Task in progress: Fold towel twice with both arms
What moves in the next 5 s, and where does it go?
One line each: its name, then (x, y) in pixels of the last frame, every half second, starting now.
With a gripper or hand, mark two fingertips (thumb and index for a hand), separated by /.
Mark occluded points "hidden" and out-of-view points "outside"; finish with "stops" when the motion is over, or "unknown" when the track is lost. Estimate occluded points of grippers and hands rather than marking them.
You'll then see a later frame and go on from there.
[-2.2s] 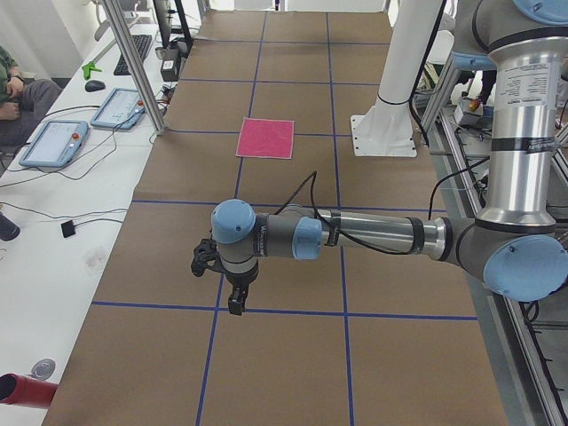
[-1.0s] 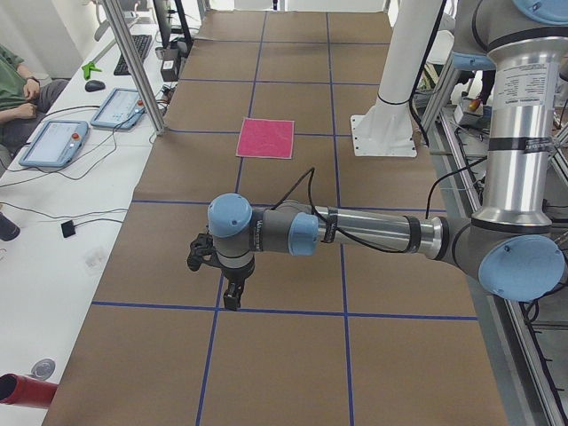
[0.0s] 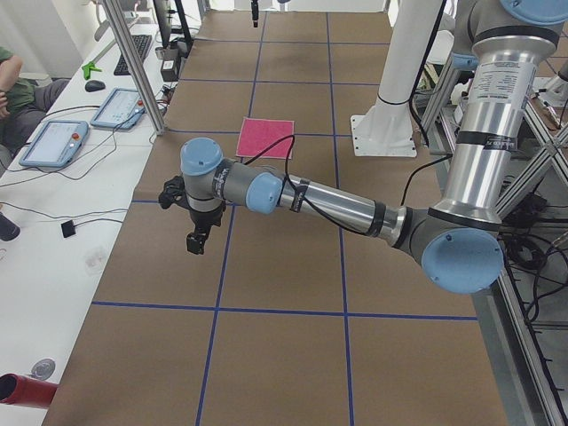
robot's left gripper: (201, 251)/(217, 226) (212, 220)/(222, 197) (233, 194)/(234, 170) (254, 173)/(252, 151) (264, 165)/(261, 144) stops
robot's right gripper: (257, 25)/(256, 19) (255, 39)/(254, 34) (259, 56)/(262, 53) (273, 82)/(277, 79) (284, 103)/(287, 99) (287, 117)/(289, 112) (287, 120)/(289, 115) stops

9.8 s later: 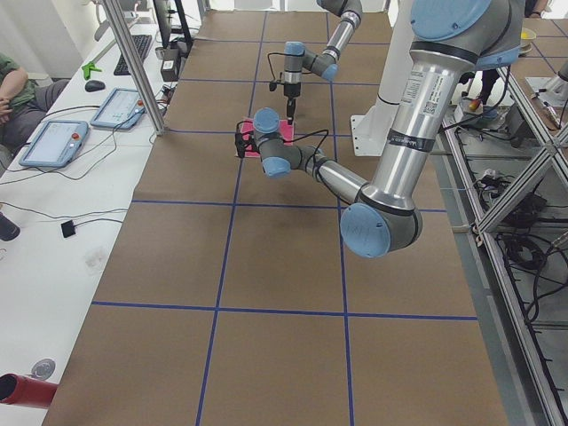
robot's left gripper: (266, 167)/(262, 147) (266, 168)/(262, 147) (266, 167)/(262, 146) (270, 159)/(265, 139) (282, 155)/(277, 136) (286, 157)/(281, 138) (285, 158)/(280, 140) (285, 159)/(281, 142) stops

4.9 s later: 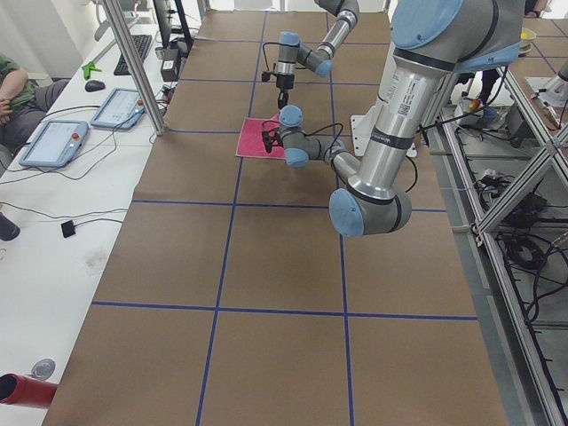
robot's left gripper: (288, 159)/(284, 144) (289, 159)/(285, 145) (288, 154)/(287, 148) (288, 148)/(288, 148) (290, 136)/(290, 136) (290, 133)/(290, 132) (281, 133)/(281, 133) (273, 136)/(272, 136) (267, 143)/(266, 142) (264, 146)/(264, 145) (260, 144)/(260, 144)
robot's right gripper: (281, 117)/(281, 117) (281, 117)/(281, 117) (281, 117)/(281, 116) (281, 116)/(281, 116) (282, 111)/(282, 111) (281, 109)/(282, 109) (277, 108)/(277, 108) (268, 110)/(268, 110) (261, 113)/(262, 113) stops

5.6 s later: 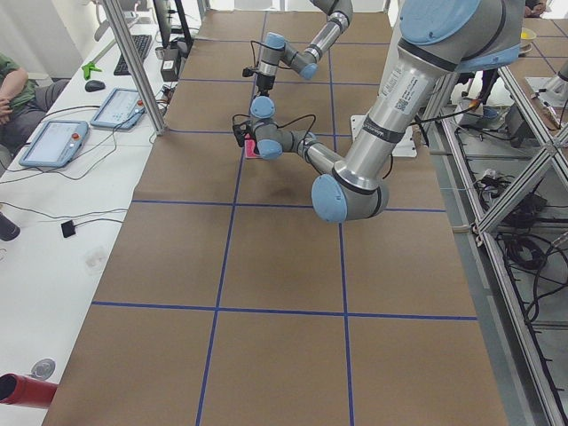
human hand on the left: (8, 100)/(11, 108) (8, 100)/(11, 108) (8, 100)/(11, 108) (8, 100)/(11, 108) (10, 106)/(13, 114) (14, 116)/(16, 123) (17, 125)/(20, 132) (19, 131)/(22, 137) (19, 133)/(22, 139) stops
human hand on the right: (4, 114)/(3, 122) (4, 114)/(3, 122) (4, 114)/(3, 122) (4, 114)/(3, 122) (4, 103)/(2, 108) (3, 84)/(1, 84) (2, 65)/(0, 61) outside outside outside outside
robot's left gripper: (258, 147)/(258, 146) (257, 147)/(257, 147) (258, 148)/(257, 148) (258, 149)/(257, 146) (261, 154)/(255, 137) (262, 151)/(255, 134) (264, 149)/(257, 132) (263, 142)/(255, 125) (257, 138)/(250, 122) (253, 138)/(246, 121) (247, 138)/(240, 121)
robot's right gripper: (257, 114)/(257, 114) (256, 114)/(256, 114) (256, 114)/(256, 114) (253, 115)/(257, 113) (250, 111)/(258, 108) (246, 105)/(254, 102) (243, 97)/(250, 94) (240, 92)/(247, 88) stops

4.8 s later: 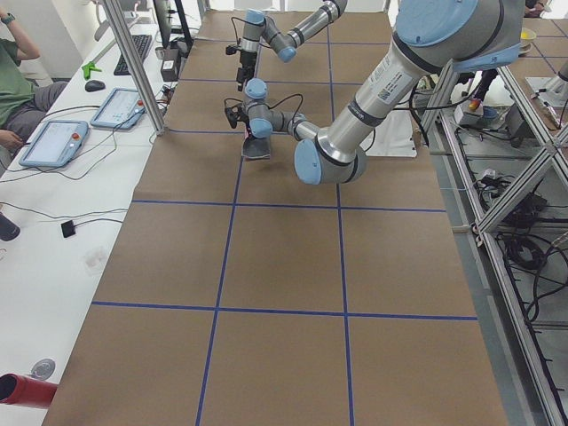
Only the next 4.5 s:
robot's left gripper: (250, 137)/(243, 121) (243, 136)/(236, 120) (241, 133)/(234, 117) (242, 129)/(235, 112) (238, 126)/(231, 110) (221, 126)/(215, 108) (216, 141)/(210, 122) (218, 150)/(212, 131) stops
robot's right gripper: (240, 89)/(248, 86) (241, 89)/(248, 85) (240, 86)/(247, 83) (239, 85)/(247, 82) (240, 85)/(247, 82) (243, 91)/(251, 87) (250, 105)/(257, 101) (257, 116)/(263, 109) (259, 117)/(264, 111) (260, 118)/(263, 114)

